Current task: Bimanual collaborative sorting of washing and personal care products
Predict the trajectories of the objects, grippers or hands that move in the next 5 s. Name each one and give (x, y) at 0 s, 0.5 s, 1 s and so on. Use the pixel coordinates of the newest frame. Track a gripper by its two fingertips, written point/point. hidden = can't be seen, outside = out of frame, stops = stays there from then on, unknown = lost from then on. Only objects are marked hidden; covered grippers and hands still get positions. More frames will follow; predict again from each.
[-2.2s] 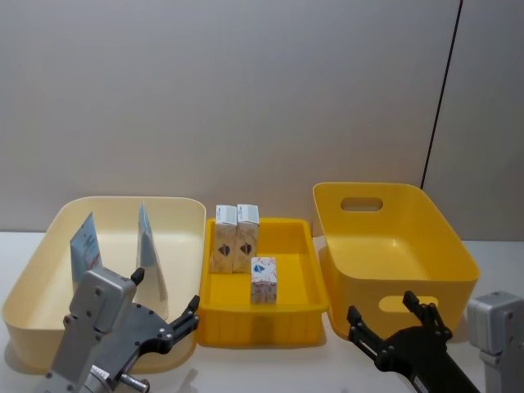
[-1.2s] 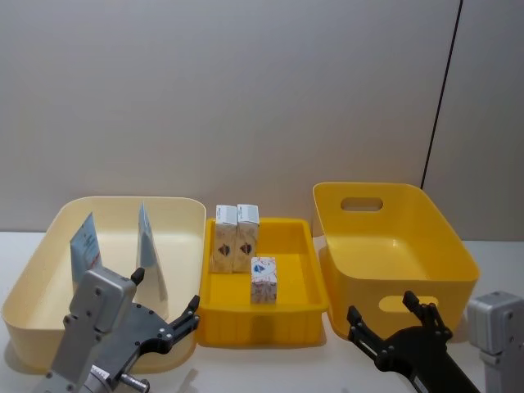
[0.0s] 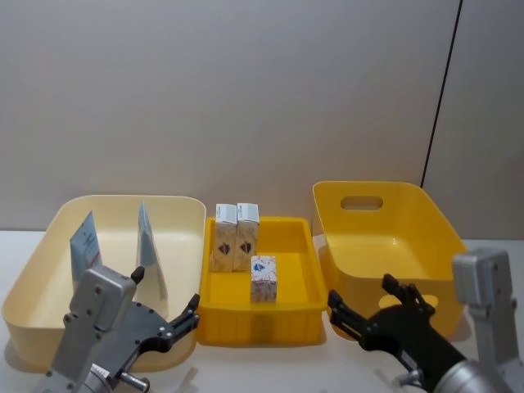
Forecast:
small white carton with red pattern: (264, 286) (264, 286) (264, 286) (264, 286) (264, 286) (264, 286) (264, 286) (264, 285) (264, 284) (264, 284) (273, 256)
robot's right gripper: (332, 294)/(385, 277) (314, 253)/(367, 242) (285, 246)/(338, 240) (265, 263)/(317, 255) (252, 265)/(302, 251) (245, 275)/(294, 261) (240, 278)/(287, 267) (238, 281)/(285, 270) (248, 279)/(276, 273) (252, 279)/(271, 275) (254, 257)/(273, 250)

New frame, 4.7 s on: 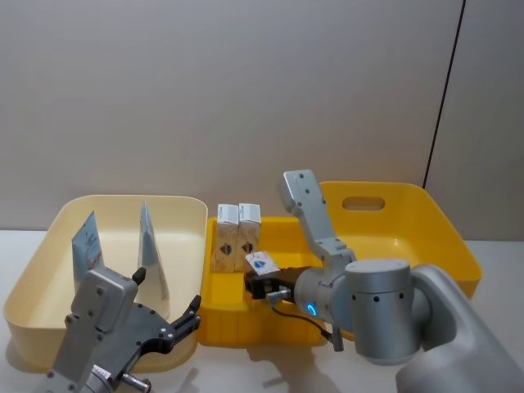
small white carton with red pattern: (264, 283) (279, 238) (316, 189) (365, 164) (382, 221) (390, 291) stops
robot's left gripper: (142, 268)/(195, 296) (142, 268)/(195, 296) (142, 268)/(195, 296) (142, 268)/(195, 296) (142, 268)/(195, 296) (142, 268)/(195, 296) (142, 268)/(195, 296) (134, 257)/(188, 287) (92, 250)/(149, 281) (52, 269)/(108, 294) (37, 266)/(90, 289)
robot's right gripper: (251, 275)/(271, 270) (258, 236)/(277, 229) (301, 168)/(321, 160) (361, 147)/(382, 140) (348, 182)/(369, 174) (314, 217)/(351, 200) (305, 228)/(345, 209) (303, 231)/(343, 212) stops

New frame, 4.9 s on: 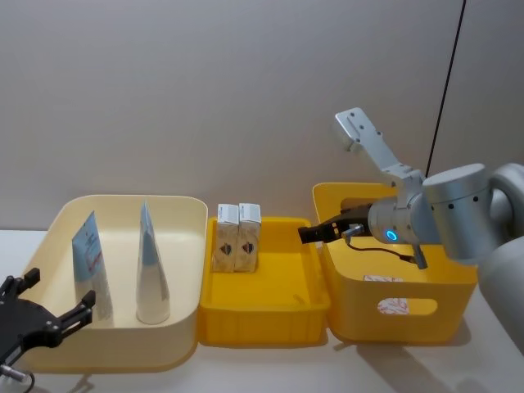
blue and white cleanser tube: (92, 269) (92, 269) (92, 269) (92, 269) (97, 269) (100, 267) (100, 267) (100, 267) (100, 264) (95, 252) (90, 201)
robot's left gripper: (36, 269)/(90, 291) (53, 255)/(103, 278) (65, 250)/(112, 274) (78, 241)/(122, 266) (90, 239)/(122, 258) (100, 243)/(113, 251) (102, 244)/(112, 250) (102, 244)/(112, 250) (102, 243)/(112, 250) (98, 230)/(108, 236) (87, 181)/(99, 189)

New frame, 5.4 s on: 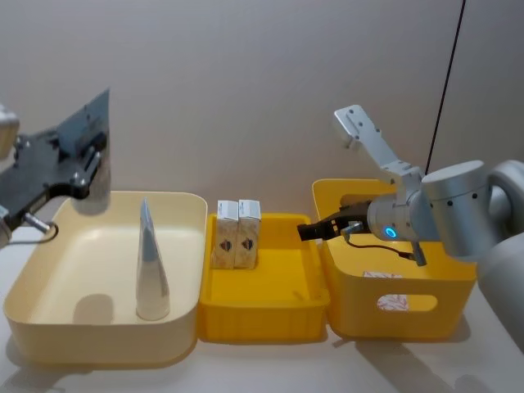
blue and white cleanser tube: (88, 154) (111, 101) (123, 98) (128, 108) (133, 118) (141, 121) (147, 124) (145, 128) (149, 127) (153, 125) (157, 124)
robot's left gripper: (87, 125)/(100, 134) (108, 71)/(122, 81) (118, 69)/(132, 79) (120, 84)/(133, 92) (126, 89)/(139, 97) (138, 91)/(151, 98) (141, 96)/(153, 103) (140, 99)/(152, 107) (144, 99)/(156, 107) (147, 95)/(160, 103) (155, 95)/(167, 104)
robot's right gripper: (301, 232)/(341, 213) (290, 218)/(329, 192) (271, 191)/(309, 157) (258, 198)/(293, 160) (238, 224)/(264, 181) (213, 232)/(233, 182) (191, 216)/(210, 160) (193, 205)/(211, 148) (182, 190)/(204, 134) (174, 189)/(196, 136) (166, 188)/(188, 135)

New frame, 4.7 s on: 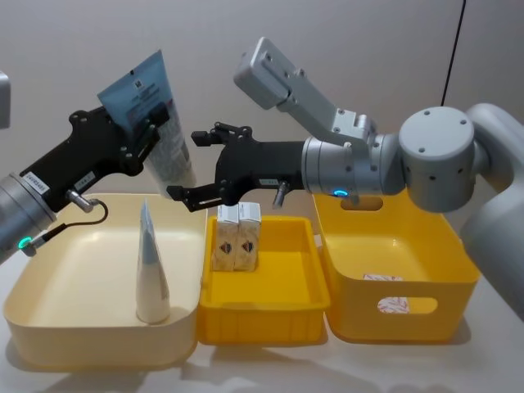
blue and white cleanser tube: (154, 124) (160, 125) (163, 127) (163, 130) (162, 132) (162, 133) (162, 133) (162, 133) (175, 129) (187, 124) (259, 107)
robot's left gripper: (150, 95)/(162, 103) (159, 97)/(171, 105) (163, 98)/(175, 107) (163, 99)/(175, 107) (163, 100)/(175, 109) (163, 100)/(175, 109) (163, 100)/(175, 109) (163, 100)/(175, 109) (156, 91)/(187, 115) (146, 86)/(195, 122) (146, 86)/(195, 122)
robot's right gripper: (171, 190)/(193, 137) (163, 187)/(186, 135) (155, 194)/(176, 141) (149, 199)/(169, 145) (145, 198)/(162, 151) (145, 193)/(158, 158) (145, 192)/(157, 159) (145, 192)/(157, 159) (145, 192)/(157, 159) (173, 179)/(186, 147) (239, 157)/(255, 129)

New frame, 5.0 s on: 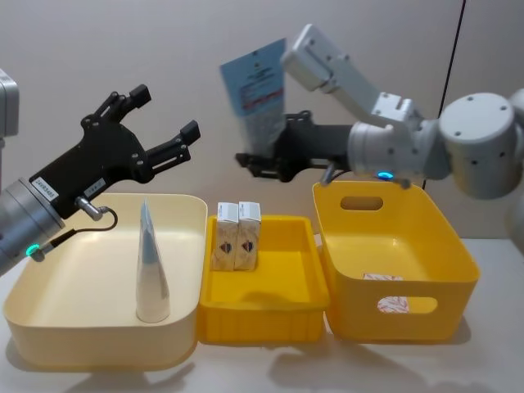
blue and white cleanser tube: (259, 107) (316, 104) (338, 130) (344, 151) (359, 160) (355, 198) (351, 236) (358, 257) stops
robot's right gripper: (239, 157)/(255, 129) (298, 150)/(317, 126) (326, 170)/(347, 151) (333, 190)/(354, 173) (351, 192)/(373, 177) (356, 212)/(377, 200) (355, 224)/(380, 209) (353, 229)/(385, 210) stops

